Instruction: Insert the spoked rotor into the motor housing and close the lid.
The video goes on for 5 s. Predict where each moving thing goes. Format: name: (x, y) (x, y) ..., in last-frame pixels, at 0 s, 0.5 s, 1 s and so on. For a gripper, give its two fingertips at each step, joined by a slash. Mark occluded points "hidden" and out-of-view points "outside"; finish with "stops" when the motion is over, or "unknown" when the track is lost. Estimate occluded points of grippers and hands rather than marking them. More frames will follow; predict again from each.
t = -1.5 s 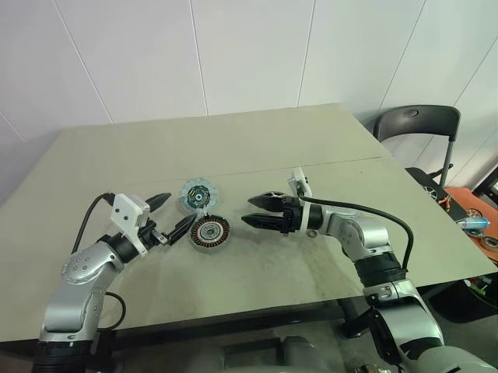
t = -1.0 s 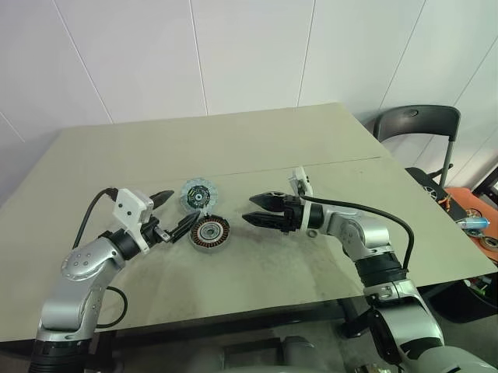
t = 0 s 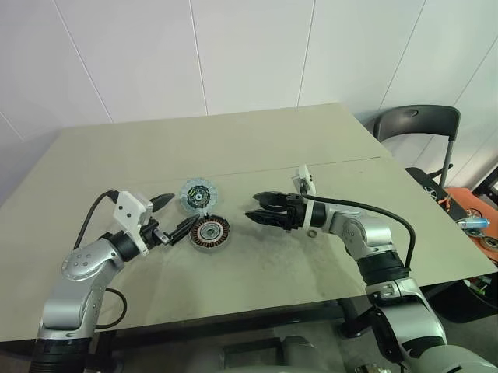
left gripper: (174, 194)/(200, 214) (173, 197)/(198, 216) (171, 199)/(197, 219) (169, 204)/(195, 222) (161, 209)/(186, 227) (154, 213)/(180, 229) (152, 213)/(179, 230) (154, 206)/(181, 223) (154, 204)/(183, 221) stops
right gripper: (253, 197)/(245, 214) (250, 195)/(243, 212) (248, 193)/(241, 211) (230, 198)/(224, 219) (208, 203)/(203, 232) (216, 221)/(213, 252) (213, 226)/(211, 256) (210, 226)/(208, 258) (211, 230)/(209, 263) (212, 238)/(211, 253) (222, 239)/(221, 254)

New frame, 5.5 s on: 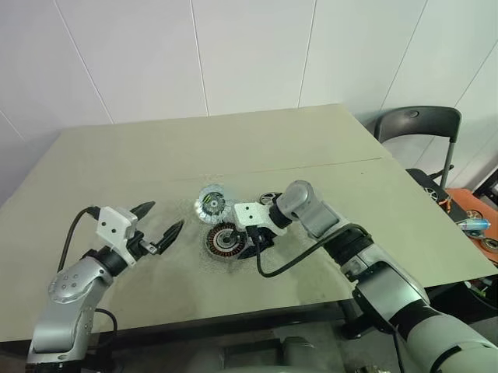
spoked rotor: (274, 204) (278, 204) (286, 208) (300, 212) (310, 217) (312, 216) (314, 217) (290, 200) (294, 187) (294, 190) (310, 196)
left gripper: (156, 202)/(184, 220) (170, 196)/(197, 215) (181, 194)/(207, 214) (185, 194)/(211, 214) (189, 194)/(215, 214) (190, 194)/(216, 214) (190, 194)/(216, 214) (188, 195)/(213, 215) (184, 195)/(210, 214) stops
right gripper: (236, 239)/(237, 258) (269, 211)/(263, 234) (288, 208)/(281, 229) (286, 203)/(281, 217) (286, 197)/(282, 206) (303, 214)/(300, 225) (307, 225)/(306, 234) (285, 207)/(282, 212) (291, 173)/(286, 176) (292, 179)/(288, 179) (307, 194)/(306, 188)

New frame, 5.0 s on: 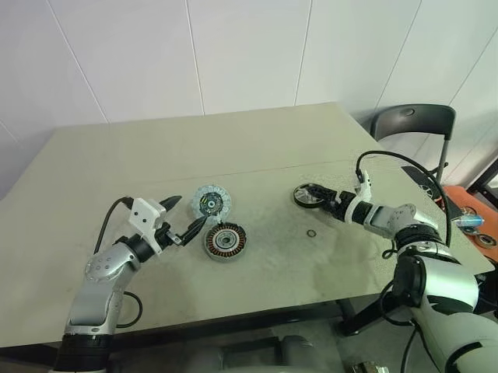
spoked rotor: (310, 196) (311, 196) (312, 198) (317, 201) (320, 201) (322, 202) (320, 200) (319, 200) stops
small metal ring: (311, 234) (312, 234) (314, 234) (317, 234) (319, 236) (310, 231) (252, 211) (233, 239) (230, 239) stops
right gripper: (307, 194)/(306, 188) (313, 209)/(311, 216) (313, 223)/(312, 245) (310, 228)/(309, 252) (315, 227)/(315, 247) (307, 228)/(307, 233) (250, 208)/(249, 214) (232, 235)/(232, 241) (230, 235)/(230, 241) (227, 235)/(227, 241) (225, 229)/(223, 239)

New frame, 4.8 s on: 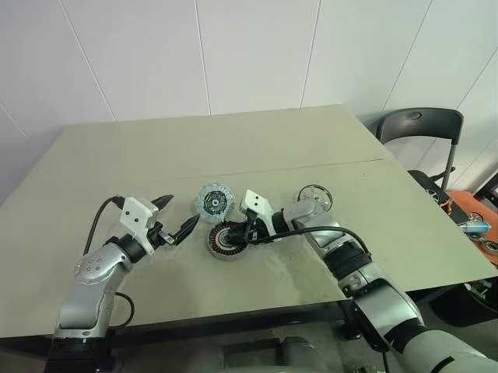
right gripper: (225, 234)/(225, 241) (226, 221)/(221, 237) (227, 228)/(225, 235) (221, 231)/(220, 235) (224, 230)/(223, 234) (221, 226)/(220, 230) (223, 230)/(222, 234) (219, 230)/(219, 235) (214, 229)/(213, 233) (218, 233)/(218, 237) (225, 232)/(225, 236)

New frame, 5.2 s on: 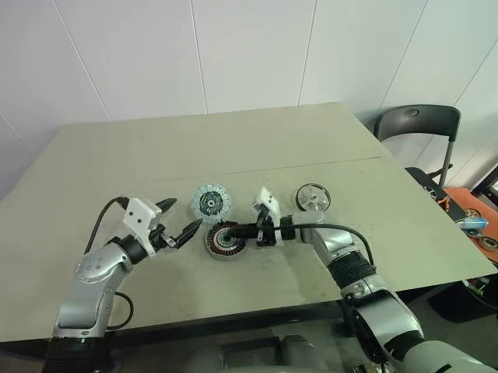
left gripper: (177, 199)/(203, 218) (190, 196)/(216, 216) (203, 194)/(228, 213) (200, 194)/(225, 213) (199, 194)/(225, 212) (198, 195)/(223, 213) (196, 196)/(222, 214) (194, 195)/(219, 215) (189, 194)/(215, 214) (184, 192)/(209, 212) (191, 190)/(216, 211)
right gripper: (227, 230)/(227, 234) (277, 208)/(271, 219) (328, 186)/(314, 204) (321, 199)/(312, 209) (328, 197)/(316, 205) (338, 194)/(321, 202) (335, 197)/(323, 199) (319, 199)/(314, 196) (314, 193)/(309, 188) (294, 187)/(289, 183) (331, 200)/(327, 197)

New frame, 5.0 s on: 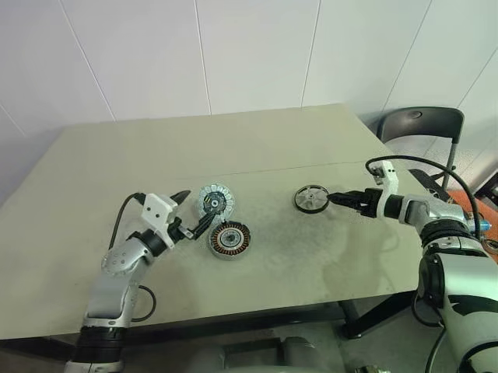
spoked rotor: (312, 199) (309, 197) (309, 197) (310, 197) (305, 196) (300, 196) (294, 198) (250, 215) (220, 236) (217, 242) (216, 226)
left gripper: (191, 190)/(216, 211) (190, 191)/(216, 211) (189, 191)/(214, 211) (187, 191)/(213, 211) (187, 192)/(213, 212) (188, 194)/(213, 213) (186, 196)/(212, 215) (173, 203)/(199, 223) (159, 211)/(186, 228) stops
right gripper: (331, 200)/(327, 197) (323, 196)/(318, 190) (321, 195)/(317, 190) (320, 195)/(315, 190) (319, 196)/(313, 189) (320, 197)/(310, 183) (297, 198)/(292, 191) (250, 213)/(246, 210) (217, 235)/(214, 232) (214, 240)/(211, 239) (215, 225)/(211, 221)

